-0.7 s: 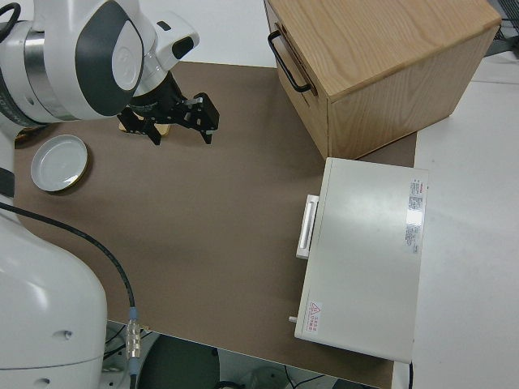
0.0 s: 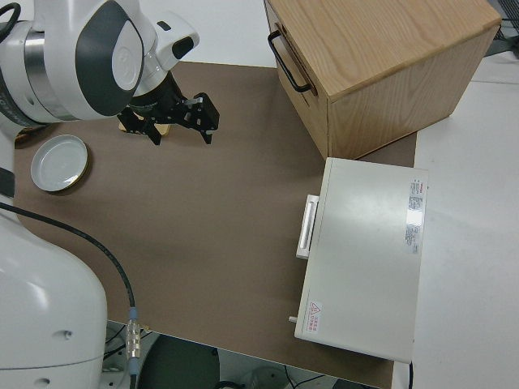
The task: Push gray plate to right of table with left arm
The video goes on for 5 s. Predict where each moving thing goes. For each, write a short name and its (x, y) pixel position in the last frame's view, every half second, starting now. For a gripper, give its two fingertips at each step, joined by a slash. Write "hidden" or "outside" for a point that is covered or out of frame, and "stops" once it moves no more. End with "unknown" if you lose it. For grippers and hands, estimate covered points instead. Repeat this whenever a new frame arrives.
left gripper: outside outside outside (28, 156)/(3, 159) (29, 157)/(9, 160) (32, 161)/(19, 162) (34, 164)/(29, 165) (35, 165)/(32, 165) (35, 165)/(32, 165) (35, 165)/(32, 165) (43, 166)/(39, 166)

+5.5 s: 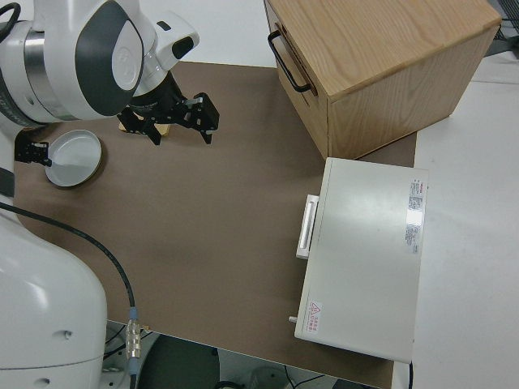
gray plate: (73, 158) (102, 170) (124, 184) (144, 201) (160, 213) (162, 214) stops
left gripper: (50, 166)/(47, 166) (78, 178)/(74, 178) (99, 194)/(96, 194) (118, 211)/(114, 211) (131, 222)/(125, 223) (131, 217)/(113, 221) (130, 212)/(101, 218) (102, 191)/(65, 198) (66, 167)/(27, 173) outside outside

